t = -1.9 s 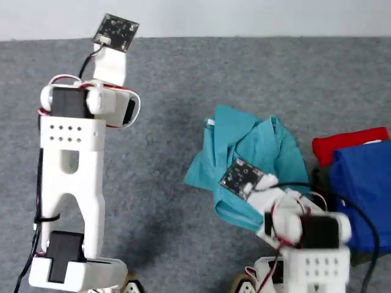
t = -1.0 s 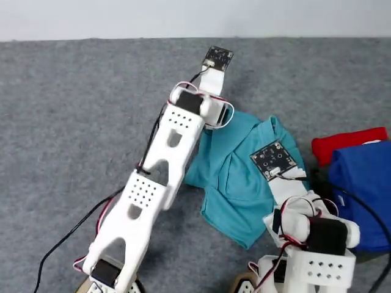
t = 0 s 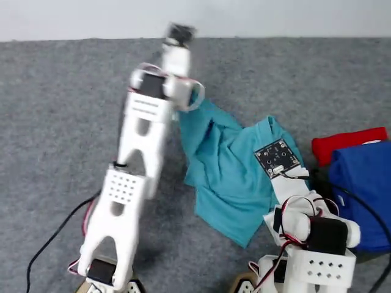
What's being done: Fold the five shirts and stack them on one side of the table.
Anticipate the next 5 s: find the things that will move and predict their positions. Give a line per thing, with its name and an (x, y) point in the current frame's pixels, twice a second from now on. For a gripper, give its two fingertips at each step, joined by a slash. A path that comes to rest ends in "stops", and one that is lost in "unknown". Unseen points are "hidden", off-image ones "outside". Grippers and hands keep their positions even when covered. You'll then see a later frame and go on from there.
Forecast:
teal T-shirt: (241, 167) (243, 171) (243, 171) (244, 172) (245, 180) (247, 188) (246, 188) (244, 186) (241, 182) (238, 177) (238, 177)
left gripper: (179, 100)/(184, 101) (126, 100)/(141, 101) (133, 134)/(144, 135) (138, 137)/(149, 139) (161, 142)/(174, 146) (185, 146)/(200, 154) (182, 144)/(194, 150) (181, 133)/(186, 134) (169, 125)/(173, 126) (156, 116)/(161, 117) (156, 116)/(161, 117)
right gripper: (279, 201)/(286, 197) (263, 207)/(270, 201) (235, 214)/(245, 204) (229, 209)/(242, 197) (250, 216)/(259, 208) (272, 223)/(276, 218) (271, 222)/(276, 217) (269, 217)/(274, 211) (247, 233)/(250, 223) (224, 249)/(227, 235) (216, 238)/(220, 230)

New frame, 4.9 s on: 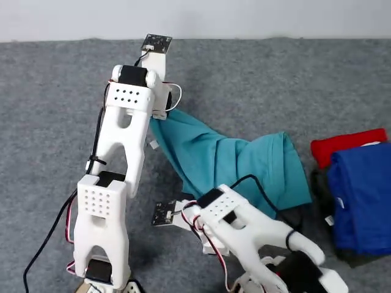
teal T-shirt: (238, 177) (238, 179) (234, 164) (230, 145) (224, 110) (218, 95) (222, 125) (213, 142) (204, 131) (208, 128) (207, 133)
left gripper: (156, 116)/(161, 117) (156, 116)/(161, 118) (145, 106)/(150, 107) (131, 93)/(136, 94) (122, 51)/(128, 52) (100, 24)/(109, 27) (67, 56)/(78, 61) (70, 84)/(81, 89) (98, 72)/(106, 75) (128, 72)/(134, 74) (128, 70)/(133, 72)
right gripper: (214, 240)/(219, 231) (222, 231)/(225, 225) (235, 174)/(239, 170) (249, 105)/(255, 102) (266, 37)/(274, 34) (293, 24)/(306, 17) (327, 64)/(345, 51) (301, 62)/(315, 52) (267, 38)/(276, 34) (260, 32)/(267, 29) (261, 53)/(268, 50)

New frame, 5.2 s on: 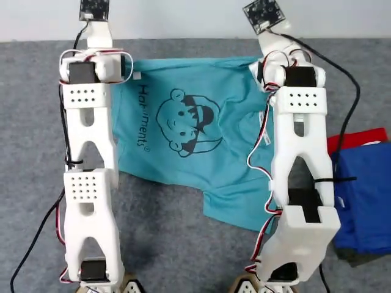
teal T-shirt: (204, 136) (204, 145) (203, 154) (203, 164) (200, 164) (199, 165) (199, 165) (200, 163) (201, 156) (199, 153) (199, 157)
left gripper: (119, 66)/(123, 67) (115, 95)/(120, 96) (112, 124)/(117, 125) (109, 153)/(114, 153) (90, 145)/(98, 146) (89, 141)/(99, 143) (97, 140)/(107, 142) (97, 140)/(107, 142) (100, 141)/(110, 141) (107, 155)/(117, 155) (108, 174)/(118, 174)
right gripper: (262, 65)/(268, 62) (263, 102)/(269, 98) (264, 138)/(270, 134) (265, 174)/(271, 170) (263, 177)/(276, 168) (268, 158)/(285, 151) (271, 141)/(285, 136) (263, 135)/(272, 130) (263, 115)/(269, 112) (270, 120)/(280, 115) (277, 137)/(292, 130)

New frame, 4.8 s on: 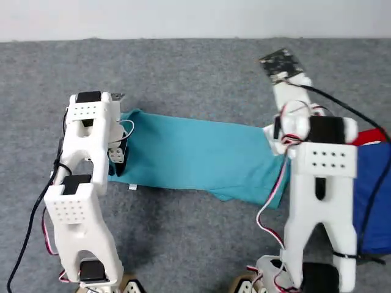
teal T-shirt: (199, 157) (199, 157) (199, 157) (198, 156) (194, 154) (190, 154) (188, 153) (186, 153) (186, 160) (187, 170) (189, 172)
left gripper: (111, 175)/(119, 176) (105, 172)/(116, 172) (100, 168)/(114, 169) (102, 155)/(111, 156) (94, 137)/(99, 138) (88, 132)/(94, 132) (88, 133)/(93, 133) (87, 133)/(93, 133) (91, 142)/(97, 143) (95, 153)/(101, 155) (103, 151)/(109, 151)
right gripper: (276, 136)/(291, 129) (278, 139)/(294, 132) (280, 143)/(296, 134) (276, 156)/(292, 147) (262, 182)/(277, 173) (253, 188)/(265, 179) (252, 171)/(262, 164) (251, 155)/(258, 149) (249, 164)/(257, 158) (248, 179)/(256, 173) (238, 150)/(252, 141)

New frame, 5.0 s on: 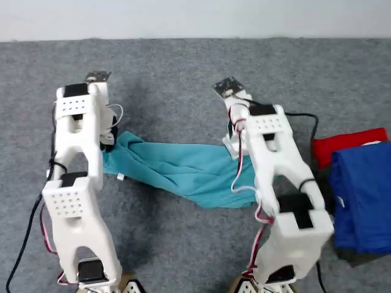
teal T-shirt: (189, 172) (190, 172) (191, 172) (191, 172) (194, 172) (192, 169) (195, 165) (192, 171) stops
right gripper: (238, 150)/(252, 141) (251, 167)/(265, 159) (253, 183)/(266, 174) (251, 194)/(263, 185) (248, 190)/(255, 185) (246, 176)/(252, 171) (257, 162)/(265, 157) (249, 183)/(261, 175) (253, 181)/(265, 173) (261, 178)/(272, 172) (249, 184)/(261, 176)

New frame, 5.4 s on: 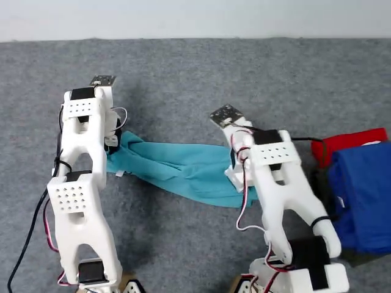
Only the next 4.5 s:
teal T-shirt: (191, 171) (191, 171) (191, 152) (196, 163) (204, 182) (211, 201) (195, 166) (191, 165) (191, 156) (189, 171)
left gripper: (107, 153)/(112, 154) (107, 153)/(112, 154) (94, 119)/(99, 119) (66, 126)/(73, 125) (34, 145)/(44, 141) (2, 163)/(14, 157) (73, 124)/(80, 126) (99, 107)/(104, 107) (104, 97)/(110, 98) (103, 111)/(109, 112)
right gripper: (241, 183)/(252, 175) (241, 172)/(247, 167) (238, 117)/(245, 112) (280, 114)/(286, 108) (333, 123)/(338, 117) (387, 132)/(390, 125) (268, 62)/(277, 57) (245, 65)/(252, 62) (245, 58)/(252, 54) (250, 117)/(257, 113)

